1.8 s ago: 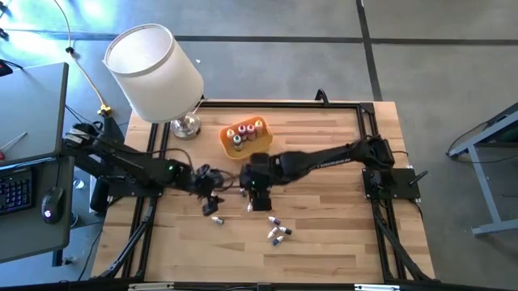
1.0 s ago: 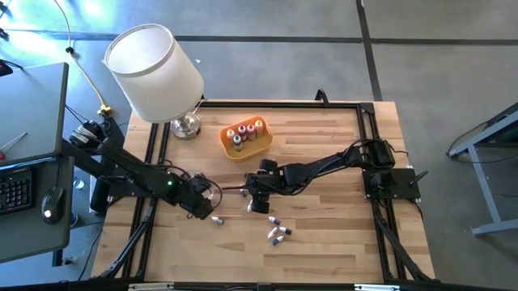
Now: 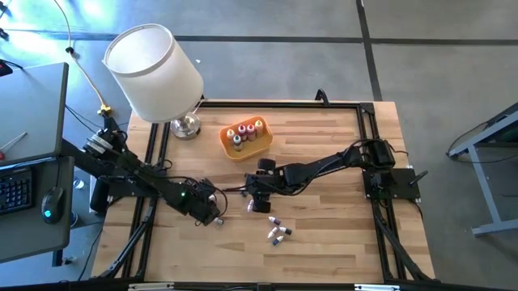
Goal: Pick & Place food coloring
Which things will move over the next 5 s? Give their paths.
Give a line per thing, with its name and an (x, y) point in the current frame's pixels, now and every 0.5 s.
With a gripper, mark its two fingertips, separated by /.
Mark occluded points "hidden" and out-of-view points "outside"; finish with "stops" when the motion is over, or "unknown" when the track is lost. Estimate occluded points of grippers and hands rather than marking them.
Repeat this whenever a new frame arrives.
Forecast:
small red food coloring bottle: hidden hidden (264, 192) (264, 192) (264, 192) (264, 192) (264, 192) (264, 192) (264, 192) (263, 192) (260, 171)
small dark food coloring bottle: hidden (261, 198) (261, 198) (261, 198) (261, 198) (261, 198) (261, 198) (263, 200) (266, 204) (266, 207) (265, 209)
robot's left gripper: (208, 193)/(215, 201) (214, 193)/(215, 195) (241, 155)/(243, 158) (238, 142)/(241, 146) (241, 145)/(245, 152) (235, 166)/(238, 174) (204, 157)/(209, 166) (205, 183)/(208, 191) (206, 186)/(209, 194) stops
robot's right gripper: (253, 190)/(254, 182) (270, 182)/(270, 175) (298, 157)/(300, 152) (300, 154)/(303, 150) (288, 161)/(291, 157) (278, 179)/(279, 173) (264, 192)/(264, 186) (258, 199)/(257, 190) (259, 197)/(259, 187) (263, 196)/(263, 186) (256, 180)/(257, 177)

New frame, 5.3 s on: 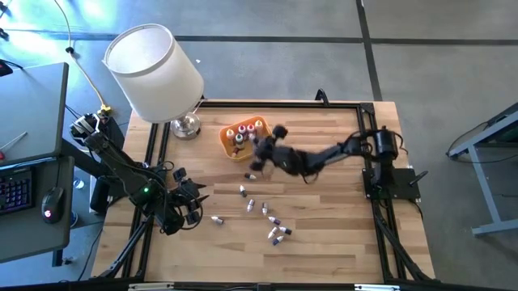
small dark food coloring bottle: (265, 209) (265, 209) hidden (265, 209) (263, 207) hidden hidden (254, 140) (253, 142) stops
robot's left gripper: (207, 187)/(210, 195) (207, 188)/(210, 196) (208, 189)/(211, 198) (208, 189)/(211, 198) (209, 190)/(211, 199) (209, 190)/(212, 198) (209, 190)/(211, 199) (209, 190)/(211, 198) (209, 189)/(212, 198) (207, 201)/(208, 210) (218, 215)/(217, 226)
robot's right gripper: (251, 139)/(254, 135) (248, 146)/(249, 143) (257, 201)/(257, 193) (265, 214)/(262, 208) (267, 211)/(262, 205) (264, 206)/(261, 202) (251, 198)/(249, 194) (254, 145)/(254, 141) (255, 147)/(255, 141) (253, 166)/(253, 159) (270, 196)/(269, 188)

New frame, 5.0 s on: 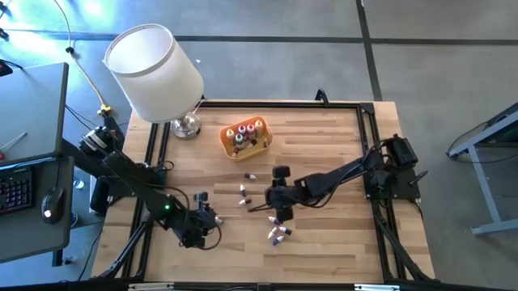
small white-capped food coloring bottle: (217, 220) hidden hidden hidden hidden hidden hidden (241, 153) stops
robot's left gripper: (218, 215)/(217, 226) (222, 214)/(220, 226) (224, 219)/(223, 223) (243, 181)/(243, 185) (246, 145)/(247, 149) (246, 145)/(248, 152) (254, 165)/(253, 174) (219, 169)/(218, 178) (231, 189)/(231, 198) (235, 187)/(236, 195) (249, 191)/(246, 198)
robot's right gripper: (270, 196)/(269, 188) (271, 199)/(271, 192) (313, 186)/(315, 180) (320, 182)/(321, 175) (314, 181)/(315, 174) (305, 181)/(306, 174) (299, 184)/(301, 178) (302, 186)/(305, 180) (280, 214)/(282, 207) (277, 209)/(278, 202) (278, 210)/(278, 203)

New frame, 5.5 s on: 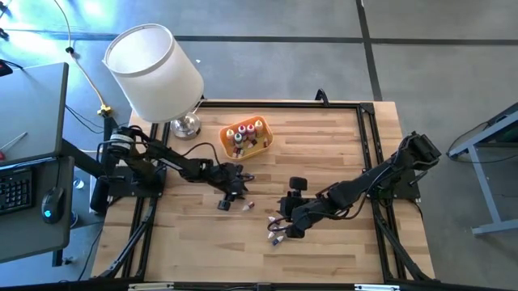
small green food coloring bottle: (240, 192) (238, 192) (235, 192) hidden hidden hidden hidden (261, 144) stops
robot's left gripper: (247, 190)/(245, 198) (247, 190)/(245, 198) (242, 190)/(240, 197) (245, 188)/(245, 190) (260, 142)/(261, 146) (251, 135)/(253, 140) (256, 140)/(259, 147) (242, 147)/(243, 155) (208, 158)/(211, 167) (218, 185)/(220, 193) (218, 184)/(220, 192)
robot's right gripper: (278, 210)/(278, 203) (279, 215)/(279, 207) (279, 215)/(279, 207) (280, 218)/(280, 210) (283, 224)/(283, 217) (283, 223)/(284, 216) (274, 199)/(275, 191) (271, 196)/(273, 189) (273, 202)/(274, 195) (268, 187)/(269, 180) (267, 184)/(268, 177)

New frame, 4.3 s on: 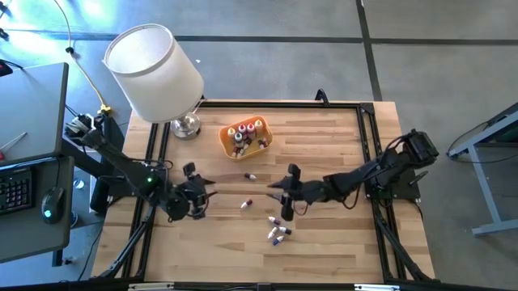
small maroon food coloring bottle: (247, 204) (247, 204) (247, 204) (247, 204) (246, 202) (246, 201) (246, 187) (248, 156) (249, 143) (249, 142) hidden
robot's right gripper: (267, 195)/(268, 188) (268, 182)/(269, 175) (266, 189)/(266, 181) (249, 207)/(248, 197) (247, 208)/(247, 199) (247, 204)/(247, 199) (241, 194)/(242, 190) (252, 153)/(253, 149) (254, 146)/(256, 143) (254, 147)/(256, 143) (258, 141)/(260, 138)

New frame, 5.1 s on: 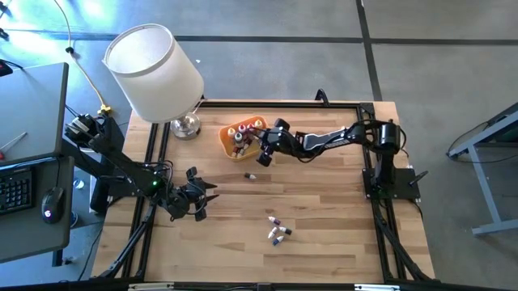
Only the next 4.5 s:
small black food coloring bottle: (250, 176) (250, 176) (250, 176) (250, 176) (251, 167) (252, 154) hidden (255, 147) stops
robot's left gripper: (218, 187)/(220, 195) (218, 187)/(220, 194) (218, 186)/(220, 194) (218, 186)/(220, 194) (218, 187)/(220, 194) (218, 187)/(220, 195) (217, 187)/(219, 194) (225, 195)/(226, 203) (253, 206)/(252, 214) (278, 217)/(275, 227)
robot's right gripper: (258, 141)/(260, 138) (250, 159)/(252, 152) (250, 182)/(252, 174) (249, 180)/(251, 173) (248, 176)/(249, 173) (249, 144)/(251, 141) (250, 146)/(253, 140) (259, 180)/(260, 172) (296, 217)/(296, 211) (305, 211)/(306, 207)

